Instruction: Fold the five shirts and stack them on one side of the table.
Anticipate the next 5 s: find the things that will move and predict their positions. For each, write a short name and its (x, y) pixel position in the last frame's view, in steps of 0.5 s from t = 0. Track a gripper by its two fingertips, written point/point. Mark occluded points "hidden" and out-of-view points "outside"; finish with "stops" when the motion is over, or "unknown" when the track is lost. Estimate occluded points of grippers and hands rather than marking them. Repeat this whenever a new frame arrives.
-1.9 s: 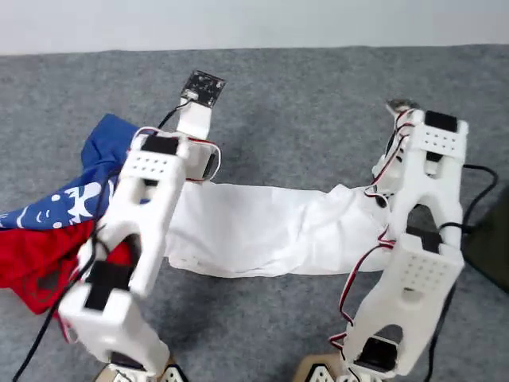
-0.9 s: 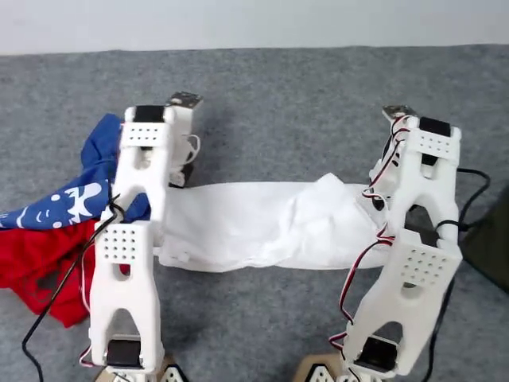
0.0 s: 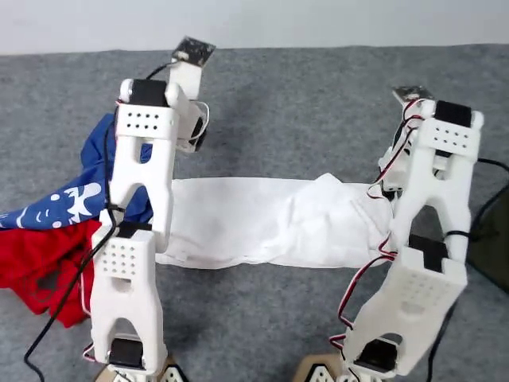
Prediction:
left gripper: (185, 169)/(173, 169) (184, 194)/(167, 190) (182, 218)/(162, 210) (181, 237)/(158, 226) (178, 235)/(158, 224) (175, 228)/(158, 219) (174, 207)/(162, 205) (177, 205)/(165, 202) (177, 224)/(158, 215) (175, 236)/(156, 226) (186, 230)/(171, 222)
right gripper: (391, 204)/(400, 205) (387, 216)/(397, 216) (384, 228)/(394, 228) (382, 238)/(392, 238) (382, 238)/(392, 238) (382, 238)/(392, 238) (382, 238)/(392, 238) (382, 238)/(392, 238) (381, 241)/(392, 241) (380, 250)/(390, 249) (384, 253)/(394, 253)

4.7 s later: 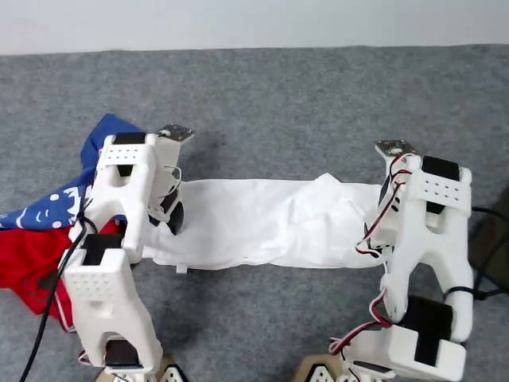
white shirt: (270, 224) (279, 223) (288, 223) (297, 222) (315, 220) (327, 221) stops
left gripper: (175, 236)/(157, 227) (193, 227)/(179, 219) (212, 218)/(201, 212) (230, 208)/(223, 205) (271, 205)/(265, 200) (315, 218)/(309, 213) (336, 230)/(329, 224) (347, 237)/(332, 221) (280, 177)/(266, 166) (198, 185)/(180, 179) (139, 199)/(126, 196)
right gripper: (379, 255)/(389, 254) (388, 252)/(398, 253) (398, 250)/(407, 251) (407, 247)/(417, 250) (464, 279)/(473, 283) outside outside outside (472, 314)/(480, 320) (386, 251)/(397, 252) (327, 219)/(342, 217)

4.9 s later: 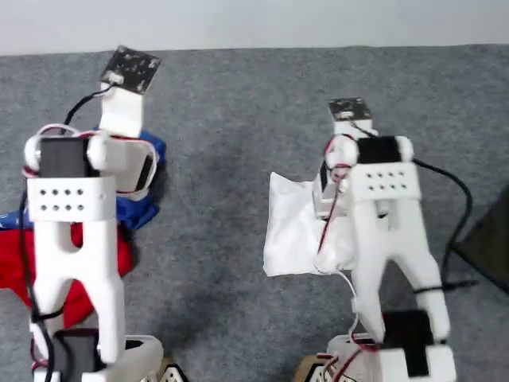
white shirt: (327, 225) (327, 225) (327, 225) (327, 225) (334, 224) (344, 222) (345, 225) (343, 224) (334, 217) stops
left gripper: (140, 198)/(126, 195) (135, 203)/(123, 200) (138, 207)/(126, 205) (152, 209)/(134, 207) (160, 208)/(138, 207) (161, 207)/(138, 206) (159, 208)/(138, 207) (154, 213)/(138, 210) stops
right gripper: (329, 218)/(344, 216) (316, 223)/(337, 219) (317, 225)/(336, 221) (334, 223)/(348, 222) (368, 227)/(379, 227) (402, 232)/(412, 234) (395, 226)/(405, 228) (348, 209)/(357, 206) (318, 208)/(326, 204) (336, 199)/(347, 195) (360, 230)/(376, 226)

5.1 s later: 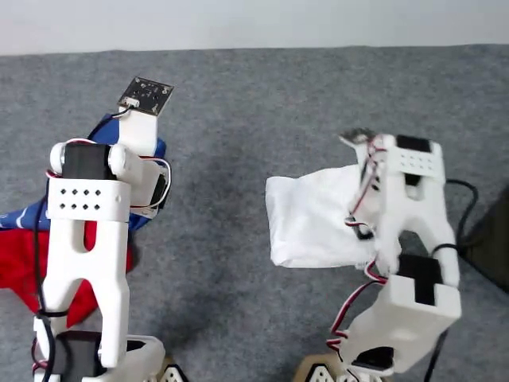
white shirt: (334, 218) (338, 221) (341, 224) (342, 225) (343, 222) (345, 220) stops
right gripper: (364, 238)/(382, 234) (374, 253)/(390, 249) (383, 268)/(398, 264) (394, 254)/(407, 251) (391, 229)/(402, 226) (384, 220)/(395, 217) (381, 217)/(392, 215) (378, 214)/(390, 214) (368, 224)/(383, 223) (360, 232)/(377, 230) (358, 230)/(376, 227)

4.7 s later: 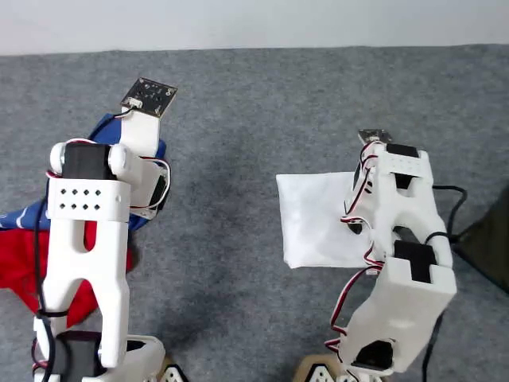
white shirt: (345, 219) (344, 216) (352, 182) (352, 180) (352, 180) (352, 180) (352, 180) (353, 177) (354, 174) (379, 175) (428, 183)
left gripper: (154, 213)/(138, 210) (154, 213)/(138, 210) (154, 213)/(138, 210) (154, 215)/(138, 212) (155, 217)/(140, 214) (161, 219)/(147, 216) (164, 220)/(150, 216) (165, 220)/(150, 216) (165, 220)/(150, 216) (163, 220)/(149, 216) (159, 229)/(146, 225)
right gripper: (357, 233)/(375, 231) (359, 228)/(377, 225) (385, 194)/(394, 189) (386, 189)/(396, 184) (380, 161)/(395, 163) (371, 163)/(394, 177) (351, 187)/(396, 210) (345, 192)/(392, 214) (347, 189)/(372, 202) (378, 181)/(392, 189) (431, 183)/(443, 191)

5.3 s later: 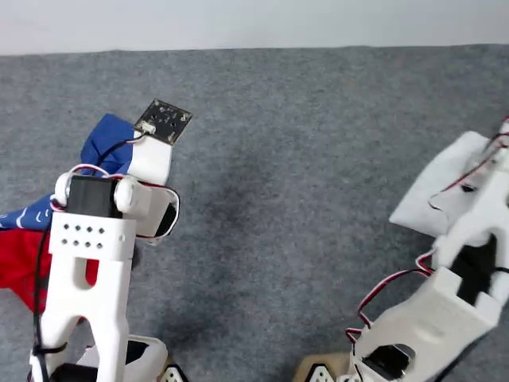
white shirt: (461, 189) (496, 192) (507, 222) (507, 240) (507, 244) (507, 247) (507, 246) (507, 245) (507, 245) hidden hidden
left gripper: (156, 238)/(143, 234) (157, 240)/(144, 236) (157, 240)/(144, 236) (157, 240)/(144, 236) (157, 240)/(144, 236) (157, 240)/(144, 236) (156, 240)/(143, 236) (155, 239)/(142, 235) (149, 248)/(137, 244) (131, 255)/(118, 254) (118, 259)/(105, 259)
right gripper: (464, 189)/(475, 197) (503, 197)/(507, 206) outside outside outside outside outside outside outside outside (414, 290)/(425, 301)

